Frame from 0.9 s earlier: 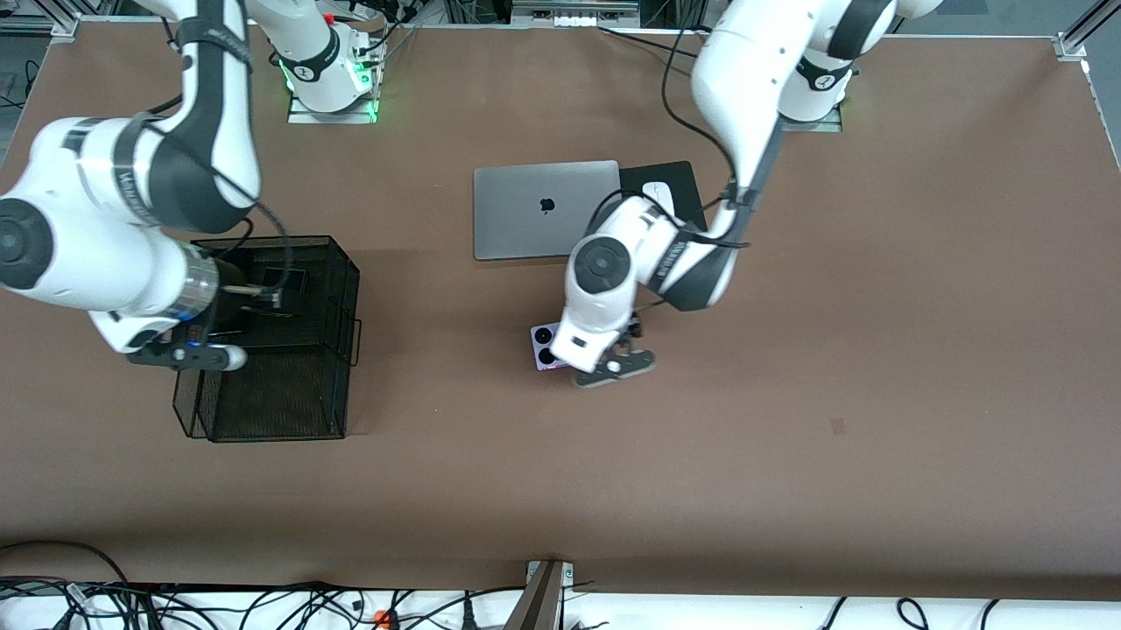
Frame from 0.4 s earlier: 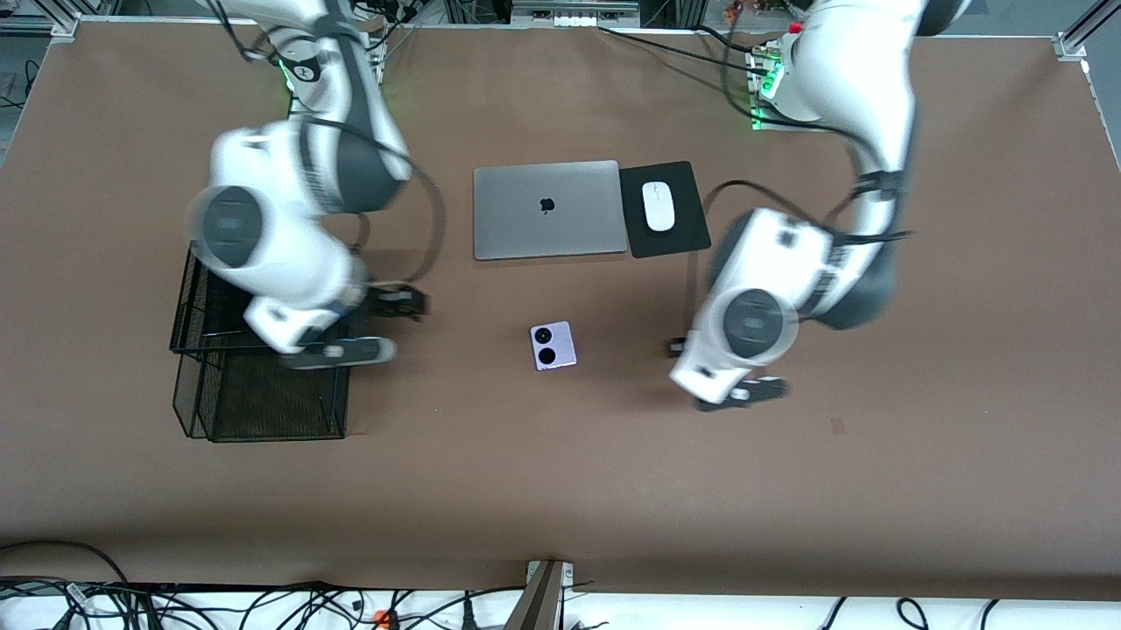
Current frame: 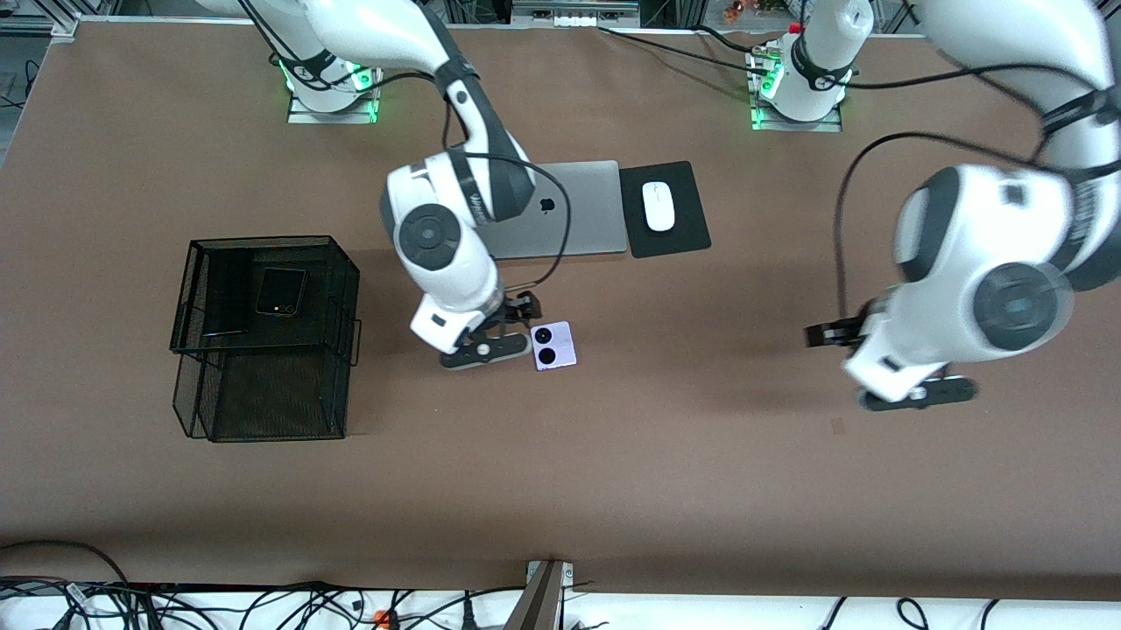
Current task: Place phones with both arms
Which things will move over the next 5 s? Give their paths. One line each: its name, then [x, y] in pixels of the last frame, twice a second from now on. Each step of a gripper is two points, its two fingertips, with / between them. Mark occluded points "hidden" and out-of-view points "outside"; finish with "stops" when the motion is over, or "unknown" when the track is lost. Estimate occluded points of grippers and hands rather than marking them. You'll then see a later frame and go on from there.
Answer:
lilac folded phone: [554, 345] [554, 345] [554, 345] [554, 346] hidden [300, 390] [284, 397] [260, 408] [268, 401] stops
robot's left gripper: [814, 336]/[876, 328] [968, 259]/[1043, 260] [965, 195]/[1041, 209] [972, 187]/[1047, 202] [960, 189]/[1033, 200] [964, 188]/[1037, 197] [961, 185]/[1034, 194] [960, 184]/[1033, 193] [958, 179]/[1030, 188] stops
robot's right gripper: [471, 334]/[522, 323] [525, 354]/[571, 342] [526, 355]/[570, 343] [529, 352]/[572, 339] [519, 361]/[557, 351] [347, 374]/[398, 367] [213, 382]/[263, 379] [242, 396]/[285, 395] [248, 390]/[295, 390] [235, 381]/[283, 381] [159, 346]/[206, 347]

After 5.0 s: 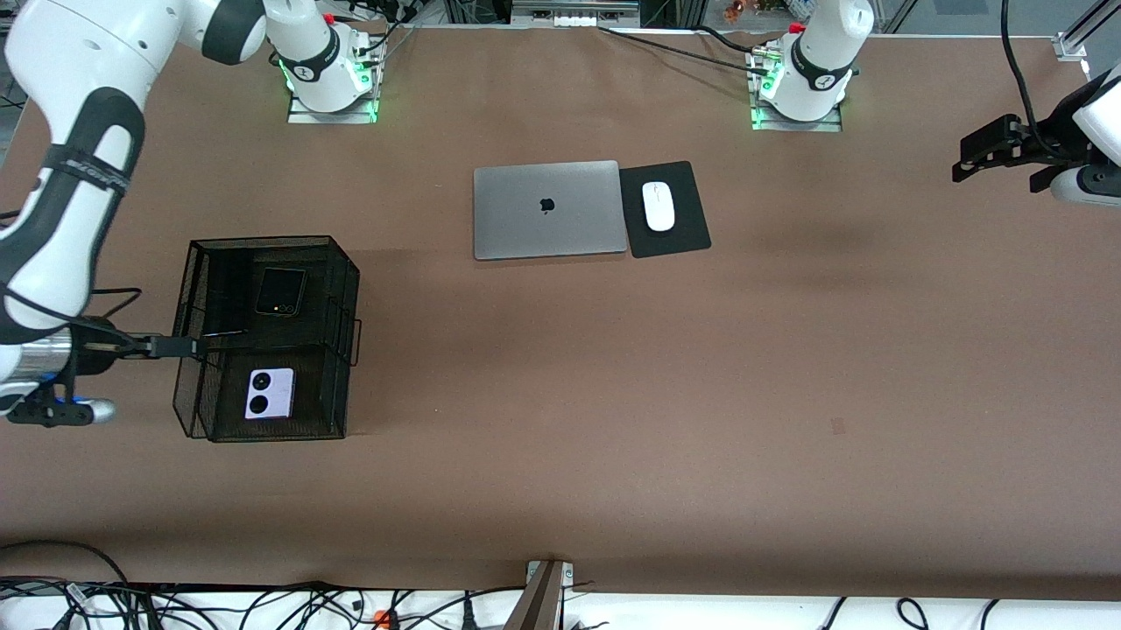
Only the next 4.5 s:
robot's right gripper: [158, 345]/[206, 347] [139, 322]/[184, 327] [118, 310]/[166, 317] [127, 304]/[177, 314] [132, 300]/[183, 309] [133, 295]/[186, 304] [125, 292]/[179, 301] [122, 283]/[177, 290] [98, 277]/[161, 282] [65, 250]/[134, 254]

